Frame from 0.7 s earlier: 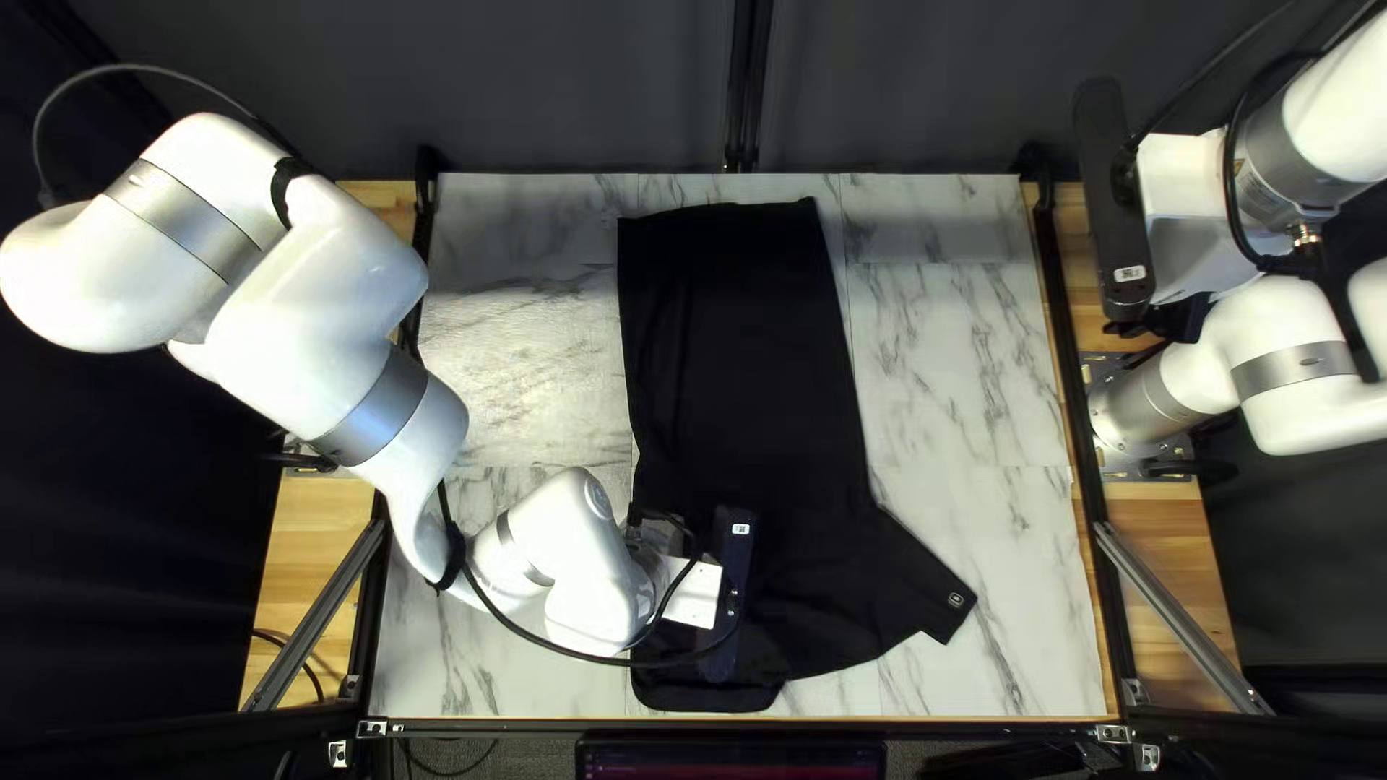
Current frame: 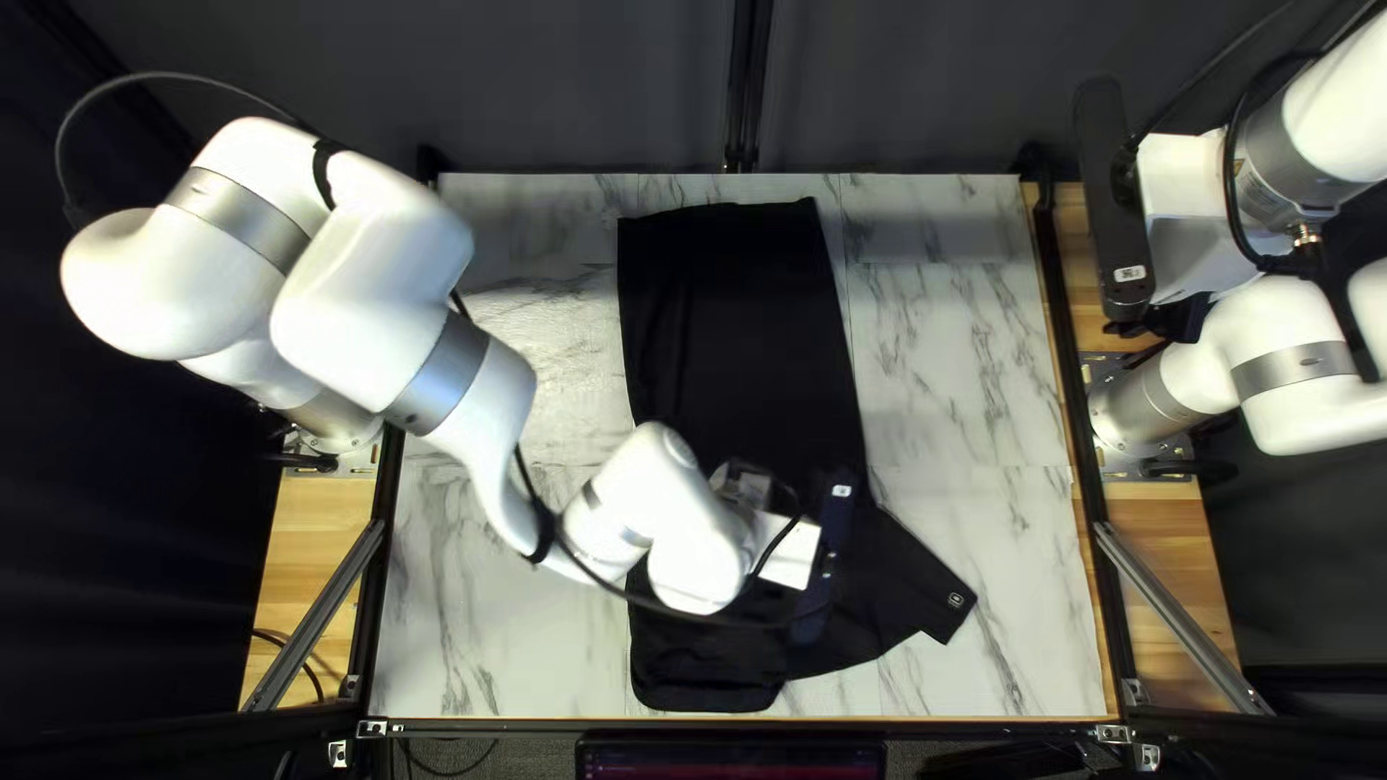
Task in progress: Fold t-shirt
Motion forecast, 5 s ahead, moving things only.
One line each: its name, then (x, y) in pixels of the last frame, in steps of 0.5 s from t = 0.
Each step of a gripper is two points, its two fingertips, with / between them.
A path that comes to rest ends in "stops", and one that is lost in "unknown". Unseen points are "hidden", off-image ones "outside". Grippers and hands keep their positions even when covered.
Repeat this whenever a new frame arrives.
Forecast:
left gripper: (746, 479)/(741, 494) (737, 485)/(730, 524) (728, 492)/(720, 555) (738, 529)/(736, 593) (728, 550)/(735, 613) (707, 565)/(715, 607) (695, 586)/(699, 601) (683, 600)/(687, 613) (684, 611)/(689, 628) (731, 545)/(746, 601) (726, 531)/(739, 573)

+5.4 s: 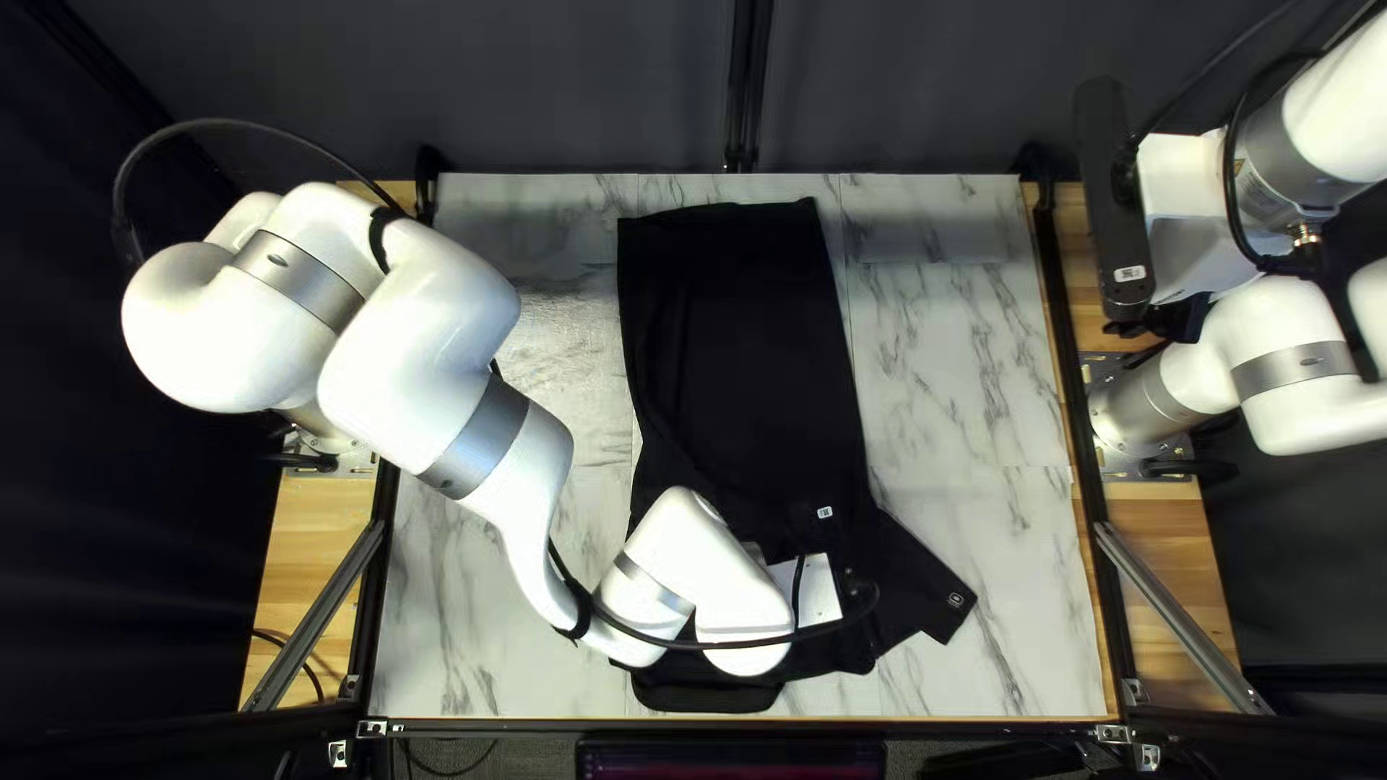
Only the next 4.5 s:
left gripper: (726, 544)/(730, 557) (708, 557)/(712, 570) (721, 598)/(727, 617) (758, 614)/(774, 660) (732, 572)/(752, 622) (689, 516)/(689, 572) (685, 511)/(685, 568) (701, 519)/(697, 571) (718, 527)/(709, 575) (734, 535)/(721, 578)

